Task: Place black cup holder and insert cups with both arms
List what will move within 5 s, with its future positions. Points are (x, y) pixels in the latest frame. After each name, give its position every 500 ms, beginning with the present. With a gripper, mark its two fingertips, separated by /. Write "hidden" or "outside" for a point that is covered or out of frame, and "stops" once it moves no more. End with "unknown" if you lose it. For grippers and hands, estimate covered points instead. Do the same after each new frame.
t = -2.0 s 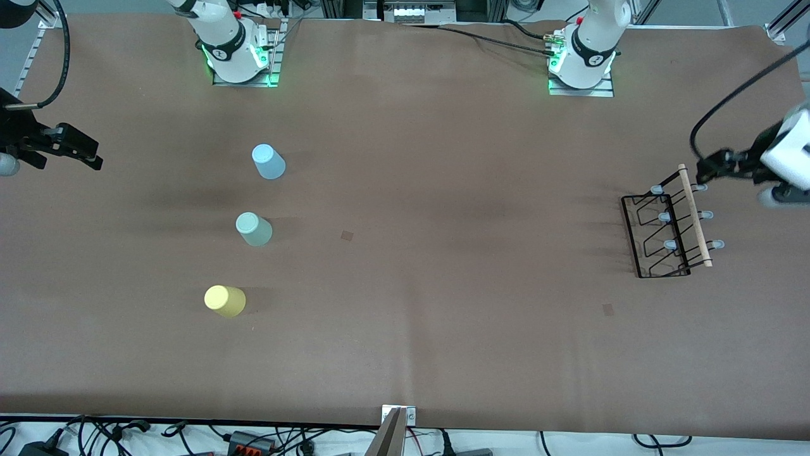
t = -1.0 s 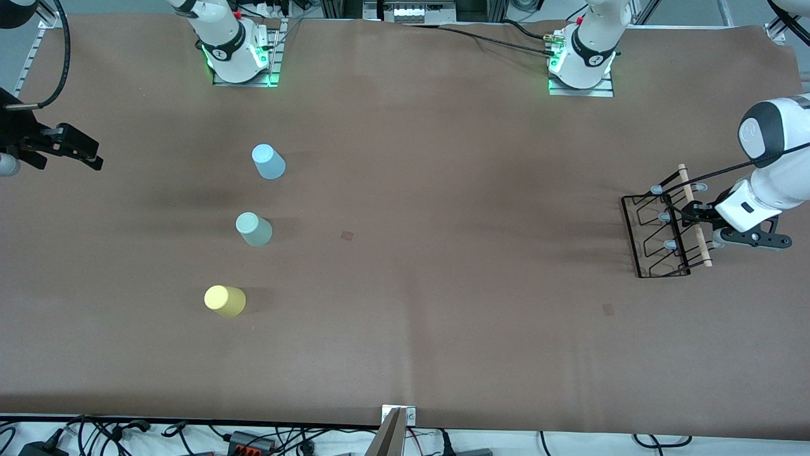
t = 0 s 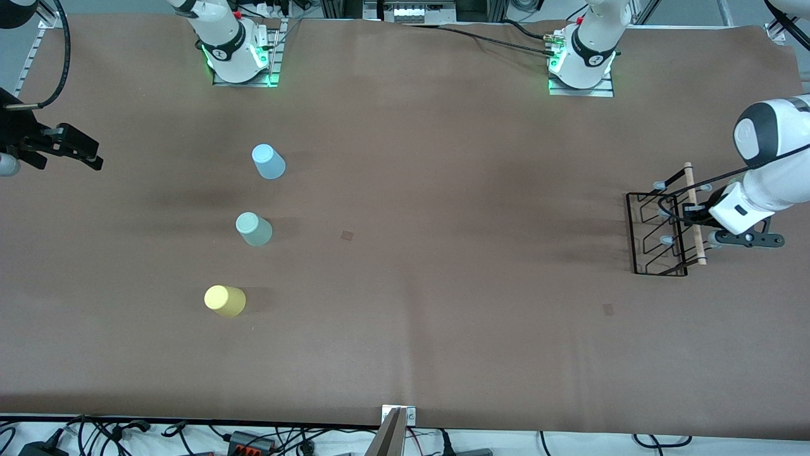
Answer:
black wire cup holder with wooden handle: (667, 225) (621, 221) (465, 198) (433, 203) (401, 208) (386, 210) stops
pale green cup: (254, 229) (254, 229) (254, 229) (254, 229) (254, 229) (254, 229) (254, 229) (273, 224) (301, 216) (332, 206) (353, 186)
robot's left gripper: (685, 223)/(692, 223) (630, 220)/(637, 220) (473, 190)/(480, 190) (397, 201)/(404, 201) (380, 205)/(387, 204) (376, 207)/(385, 207) (431, 230)/(451, 228) (571, 229)/(600, 226) (698, 182)/(753, 176) (682, 156)/(733, 153) (685, 157)/(736, 155)
robot's right gripper: (46, 165)/(98, 166) (47, 165)/(98, 166) (54, 168)/(105, 169) (103, 192)/(149, 189) (199, 224)/(238, 222) (220, 228)/(255, 230) (230, 222)/(263, 227) (233, 218)/(259, 222) (232, 223)/(256, 226) (310, 189)/(337, 186) (333, 174)/(358, 170)

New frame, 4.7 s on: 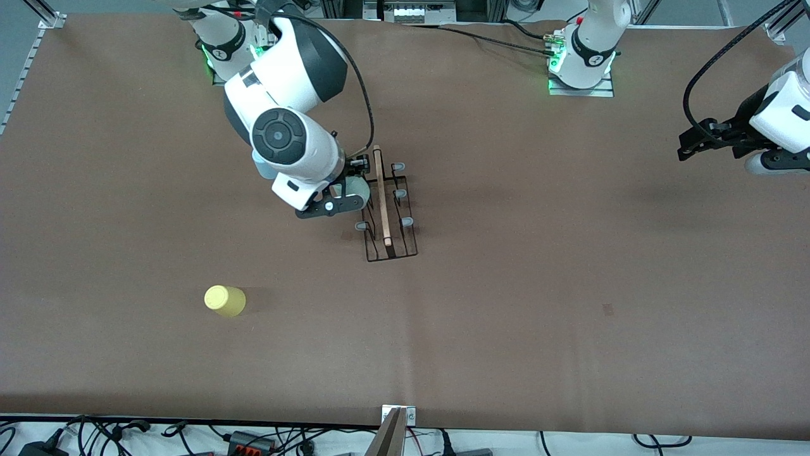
yellow cup: (225, 300) (225, 300) (225, 300) (225, 300) (225, 300) (225, 300) (225, 300) (225, 300) (225, 301) (248, 294) (310, 265)
robot's right gripper: (331, 177)/(357, 173) (328, 169)/(353, 165) (331, 164)/(356, 160) (334, 167)/(358, 163) (328, 177)/(365, 176) (225, 242)/(263, 253) (176, 290)/(212, 301) (191, 297)/(226, 303) (203, 298)/(233, 300) (220, 297)/(247, 296) (301, 263)/(329, 256)

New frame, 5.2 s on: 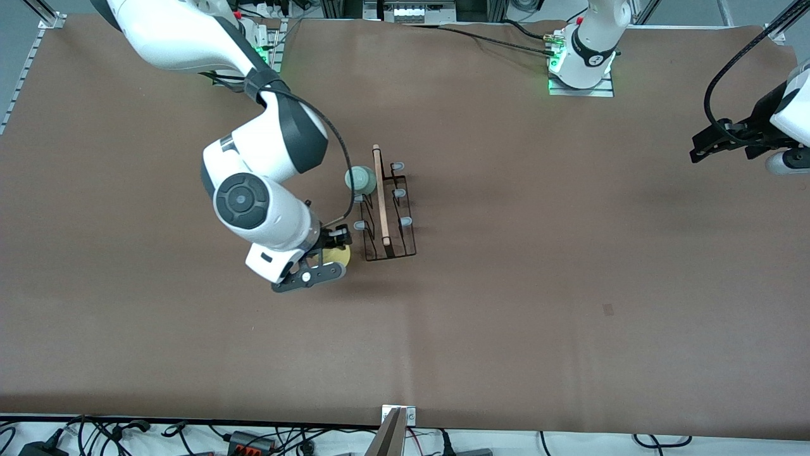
yellow cup: (332, 255) (343, 246) (354, 238) (365, 231) stops
robot's right gripper: (313, 254)/(341, 246) (336, 236)/(363, 229) (342, 228)/(368, 221) (347, 229)/(373, 223) (342, 230)/(380, 224) (245, 239)/(290, 241) (156, 247)/(201, 257) (105, 249)/(152, 258) (30, 231)/(83, 237) (12, 199)/(69, 204) (27, 184)/(82, 188)

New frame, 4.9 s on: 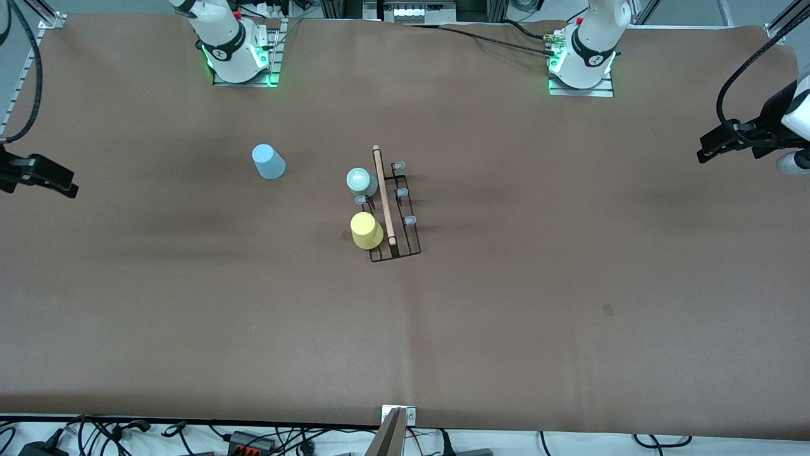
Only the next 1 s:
robot's right gripper: (17, 188)/(74, 193) (53, 162)/(102, 166) (42, 157)/(92, 160)

